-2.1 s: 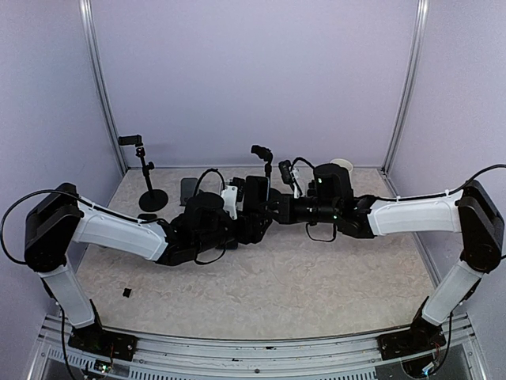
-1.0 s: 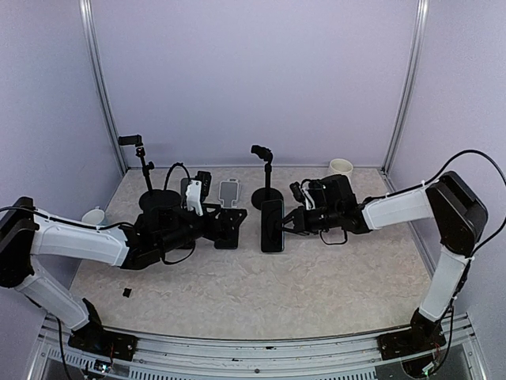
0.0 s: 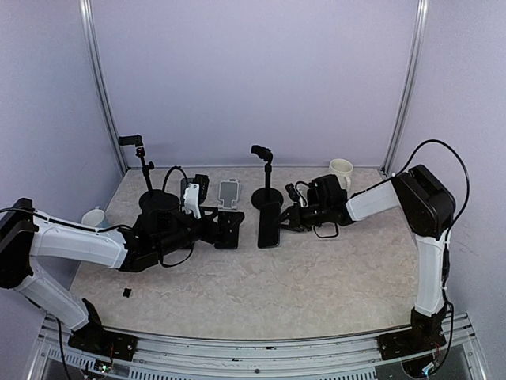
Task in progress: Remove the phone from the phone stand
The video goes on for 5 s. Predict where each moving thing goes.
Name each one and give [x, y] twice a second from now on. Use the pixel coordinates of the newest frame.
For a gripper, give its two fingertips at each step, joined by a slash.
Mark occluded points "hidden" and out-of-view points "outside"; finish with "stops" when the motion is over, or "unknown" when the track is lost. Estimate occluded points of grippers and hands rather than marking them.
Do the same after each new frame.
robot's left gripper: [218, 210]/[243, 215] [217, 210]/[242, 215] [217, 210]/[242, 215] [217, 210]/[243, 215] [217, 210]/[242, 215] [216, 211]/[242, 215] [215, 210]/[241, 214] [214, 211]/[240, 215] [211, 212]/[237, 215] [208, 211]/[234, 214] [207, 209]/[233, 212]
robot's right gripper: [274, 223]/[277, 224] [275, 224]/[282, 227] [279, 212]/[293, 216] [321, 186]/[337, 194] [336, 193]/[352, 207] [341, 195]/[351, 218] [340, 192]/[348, 218] [336, 188]/[341, 215] [335, 185]/[338, 211] [334, 187]/[336, 210] [332, 188]/[334, 208]

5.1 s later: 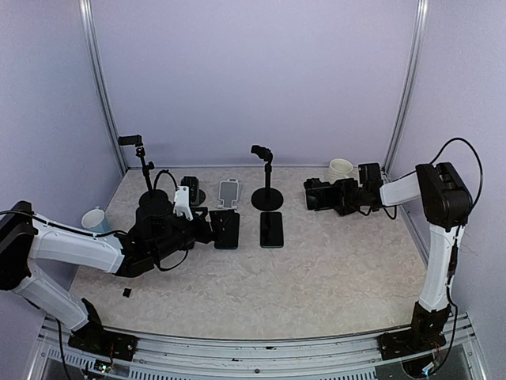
black phone with silver edge: [326, 198] [326, 198] [325, 197] [324, 192] [325, 187] [329, 210] [327, 229] [324, 236] [322, 230] [319, 223] [319, 225]
robot's left gripper: [207, 210]/[233, 212] [207, 210]/[233, 212] [207, 210]/[233, 212] [207, 209]/[233, 212] [207, 209]/[233, 211] [207, 208]/[233, 211] [206, 208]/[232, 210] [200, 213]/[226, 216] [199, 212]/[224, 214] [194, 211]/[219, 212] [189, 213]/[216, 214]
robot's right gripper: [332, 188]/[334, 207] [332, 187]/[334, 206] [332, 186]/[333, 206] [331, 182]/[333, 201] [331, 160]/[339, 178] [326, 189]/[341, 201] [320, 215]/[340, 220] [313, 229]/[334, 232] [313, 224]/[333, 226] [310, 215]/[329, 218] [309, 215]/[328, 218]

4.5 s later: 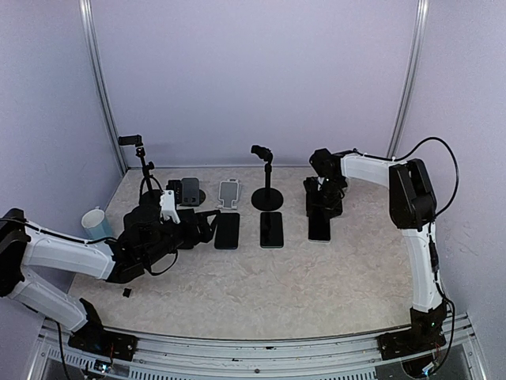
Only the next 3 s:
robot's left gripper: [193, 211]/[219, 212] [189, 214]/[215, 215] [184, 217]/[211, 218] [181, 209]/[208, 208] [173, 187]/[201, 183] [159, 178]/[186, 173] [159, 203]/[185, 198]
robot's right gripper: [310, 215]/[329, 218] [309, 215]/[328, 219] [306, 216]/[328, 221] [299, 213]/[325, 219] [310, 182]/[332, 189] [331, 175]/[355, 176] [342, 202]/[364, 200]

